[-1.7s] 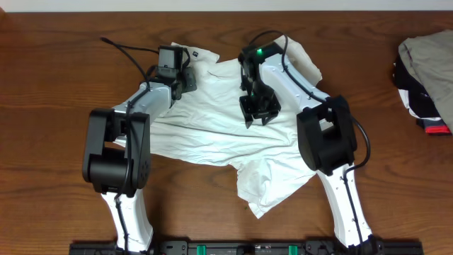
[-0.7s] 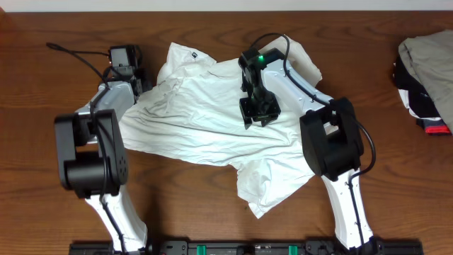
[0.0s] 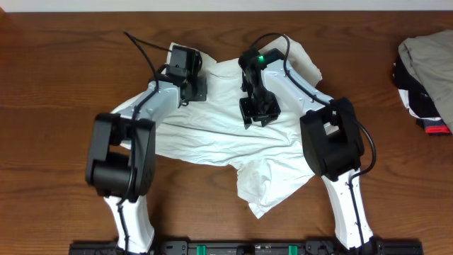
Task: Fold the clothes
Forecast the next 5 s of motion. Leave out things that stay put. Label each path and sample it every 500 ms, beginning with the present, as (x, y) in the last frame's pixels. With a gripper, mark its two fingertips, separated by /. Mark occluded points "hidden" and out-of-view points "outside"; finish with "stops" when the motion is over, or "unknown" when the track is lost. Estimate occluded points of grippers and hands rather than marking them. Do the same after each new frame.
white t-shirt: (236, 119) (236, 119) (233, 119) (228, 120) stops
robot's left gripper: (196, 89)/(197, 89) (185, 89)/(186, 89) (171, 81)/(172, 81) (138, 74)/(138, 74) (93, 72)/(94, 72) (72, 79)/(80, 77) (127, 75)/(159, 66) (148, 107)/(178, 95) (148, 114)/(178, 102) (148, 114)/(178, 102) (143, 118)/(174, 106)
robot's right gripper: (246, 128)/(261, 126) (246, 127)/(261, 126) (246, 128)/(261, 126) (247, 128)/(262, 126) (253, 128)/(267, 127) (252, 126)/(267, 126) (255, 73)/(276, 72) (243, 76)/(259, 72) (243, 91)/(257, 83) (244, 90)/(254, 83) (254, 79)/(256, 77)

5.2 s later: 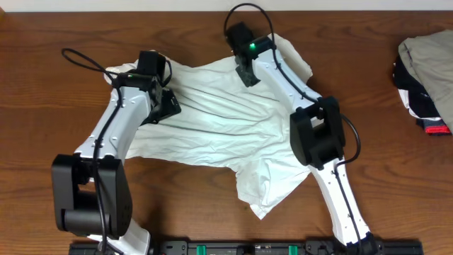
white t-shirt: (225, 118) (226, 117) (226, 117) (226, 117) (226, 117) (226, 117) (226, 117) (226, 117) (226, 117) (234, 118) (244, 119)
robot's left gripper: (138, 122)/(168, 110) (136, 137)/(166, 125) (136, 141)/(165, 130) (134, 141)/(164, 130) (145, 130)/(145, 130) (149, 127)/(149, 127) (152, 129)/(152, 129) (148, 132)/(148, 132) (146, 134)/(147, 133) (146, 147)/(147, 146) (149, 157)/(150, 157)
robot's right gripper: (259, 74)/(262, 72) (276, 71)/(287, 65) (273, 77)/(286, 74) (254, 89)/(263, 87) (252, 110)/(270, 104) (261, 126)/(261, 126) (259, 131)/(259, 131) (266, 139)/(266, 139) (273, 138)/(273, 138) (281, 133)/(281, 133) (303, 132)/(303, 132)

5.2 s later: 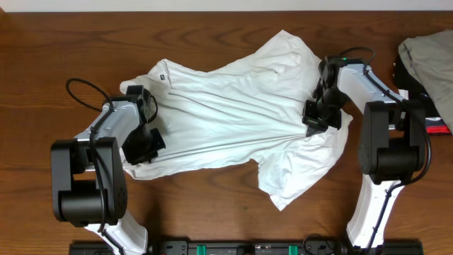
white t-shirt: (248, 119) (257, 122) (263, 124) (263, 124) (263, 124) (263, 124) (262, 124) (261, 125) stops
robot's left gripper: (150, 162)/(151, 162) (150, 157)/(150, 157) (153, 148)/(154, 148) (178, 151)/(179, 151) (178, 159)/(179, 158) (173, 166)/(174, 166) (169, 172)/(169, 172) (155, 178)/(155, 178) (137, 187)/(138, 187) (121, 172)/(122, 172) (170, 132)/(171, 132)
robot's right gripper: (309, 135)/(309, 135) (325, 138)/(325, 138) (329, 132)/(343, 135) (293, 134)/(303, 134) (285, 135)/(293, 135) (285, 134)/(293, 134) (285, 134)/(292, 134) (285, 134)/(292, 134) (285, 134)/(292, 133) (283, 131)/(292, 130) (282, 129)/(291, 128)

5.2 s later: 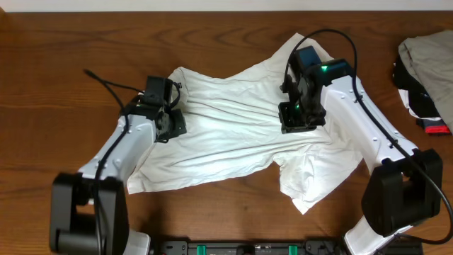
white t-shirt: (258, 125) (258, 125) (258, 125) (258, 126) (257, 126) (256, 127) (256, 127) (256, 127) (256, 127) (254, 127) (249, 127)
robot's left gripper: (173, 128)/(174, 128) (166, 124)/(166, 124) (166, 126)/(166, 126) (162, 126)/(163, 126) (156, 126)/(156, 126) (135, 126)/(136, 126) (133, 107)/(134, 107) (168, 95)/(168, 95) (157, 109)/(158, 109) (152, 115)/(153, 115) (125, 119)/(126, 118)
robot's right gripper: (283, 131)/(291, 131) (278, 134)/(287, 133) (277, 133)/(286, 132) (273, 141)/(281, 140) (274, 151)/(282, 151) stops

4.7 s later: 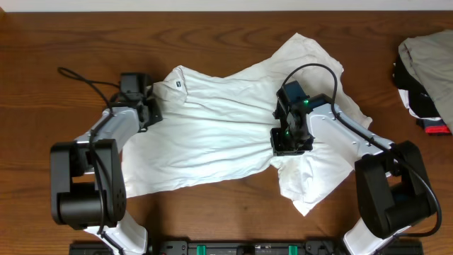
robot's left gripper: (145, 116)/(145, 115) (123, 120)/(124, 119) (92, 122)/(93, 121) (122, 92)/(130, 87) (166, 95)/(193, 81) (173, 102)/(195, 84) (172, 107)/(190, 84) (169, 106)/(185, 82) (172, 106)/(185, 83) (176, 104)/(188, 84) (179, 102)/(188, 86)
robot's right gripper: (275, 153)/(282, 153) (275, 154)/(283, 154) (284, 156)/(291, 156) (272, 108)/(300, 111) (285, 46)/(310, 50) (271, 53)/(293, 63) (268, 57)/(289, 69) (260, 62)/(280, 74) (261, 70)/(282, 83) (264, 74)/(282, 83) (265, 71)/(284, 81)

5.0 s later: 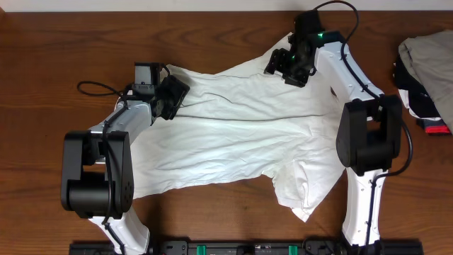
robot's left gripper: (179, 102)/(188, 86) (180, 104)/(189, 88) (179, 102)/(189, 85) (178, 102)/(188, 84) (178, 102)/(188, 84) (177, 104)/(189, 84) (177, 106)/(190, 85) (177, 105)/(190, 85) (178, 104)/(190, 85) (166, 102)/(175, 81) (163, 99)/(170, 83)
robot's right gripper: (265, 71)/(284, 81) (263, 77)/(281, 86) (262, 75)/(279, 84) (264, 74)/(279, 85) (270, 76)/(277, 83) (281, 78)/(287, 84) (278, 74)/(286, 82) (278, 77)/(280, 79) (278, 80)/(278, 80) stops

